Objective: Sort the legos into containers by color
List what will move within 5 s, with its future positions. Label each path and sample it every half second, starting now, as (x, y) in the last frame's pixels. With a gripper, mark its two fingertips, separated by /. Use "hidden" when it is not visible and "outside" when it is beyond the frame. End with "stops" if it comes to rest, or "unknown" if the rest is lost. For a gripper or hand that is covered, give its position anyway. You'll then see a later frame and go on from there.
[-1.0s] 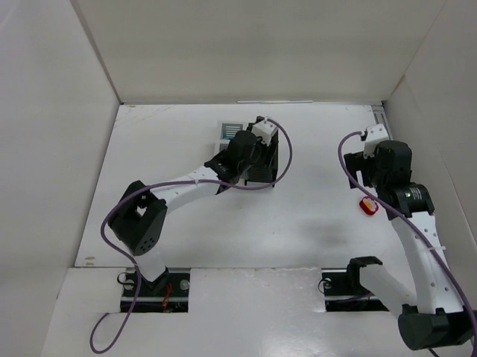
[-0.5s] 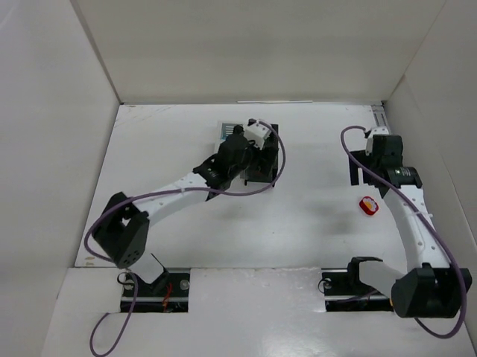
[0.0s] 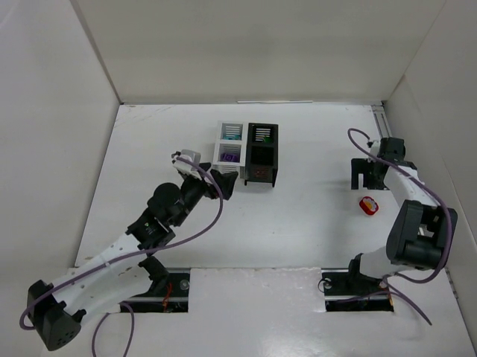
red rounded lego piece: (369, 205) (369, 205) (369, 206) (368, 207) (367, 214) (367, 214) (364, 213) (344, 187) hidden (265, 161) (265, 161)
robot's left gripper: (210, 162)/(236, 171) (198, 171)/(225, 176) (200, 173)/(227, 177) (199, 176)/(225, 180) (201, 176)/(227, 181) (201, 176)/(227, 182) (201, 177)/(227, 182) (201, 178)/(226, 183) (195, 185)/(221, 185) (193, 185)/(218, 182) (185, 186)/(210, 178)
robot's right gripper: (355, 188)/(380, 188) (357, 197)/(381, 199) (355, 201)/(376, 203) (360, 197)/(370, 198) (354, 203)/(361, 203) (355, 209)/(381, 210) (352, 212)/(370, 215) (335, 190)/(352, 187) (258, 155)/(268, 139) (251, 163)/(263, 142) (290, 147)/(309, 128)

